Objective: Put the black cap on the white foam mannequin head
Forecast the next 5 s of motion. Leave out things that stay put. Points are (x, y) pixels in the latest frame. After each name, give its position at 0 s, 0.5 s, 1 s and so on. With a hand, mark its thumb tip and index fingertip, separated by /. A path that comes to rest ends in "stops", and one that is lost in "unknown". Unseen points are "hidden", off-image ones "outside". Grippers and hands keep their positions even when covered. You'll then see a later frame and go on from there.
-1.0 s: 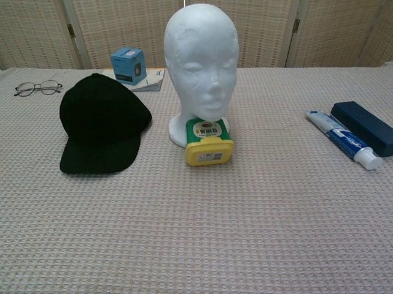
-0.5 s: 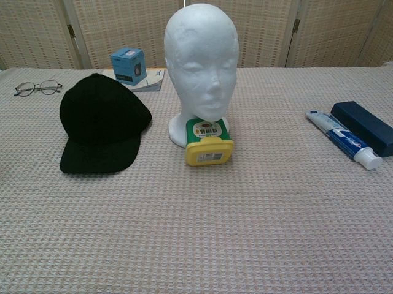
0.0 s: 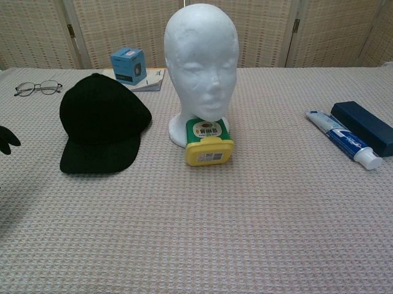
black baseball cap: (103, 124) (103, 124) (103, 124) (103, 124) (104, 124) (104, 123) (105, 118) (106, 100) (92, 86) (68, 55) (62, 19)
left five-fingered robot hand: (0, 187)/(20, 145) (44, 190)/(63, 152) (65, 184)/(83, 150) (80, 184)/(93, 154) (82, 177)/(90, 157) (83, 170)/(88, 158) (84, 160)/(86, 149) (74, 129)/(76, 119) (50, 106)/(51, 93) (23, 81)/(23, 66) outside

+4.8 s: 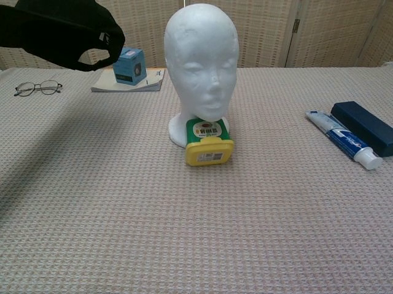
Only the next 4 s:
black baseball cap: (56, 32) (71, 0) (141, 0) (183, 0) (204, 10) (205, 26) (197, 42) (198, 53) (198, 53)
left five-fingered robot hand: outside outside outside outside (162, 8)/(161, 0) (160, 23)/(159, 14) (139, 52)/(139, 43) (132, 91)/(142, 37) (107, 96)/(114, 42)

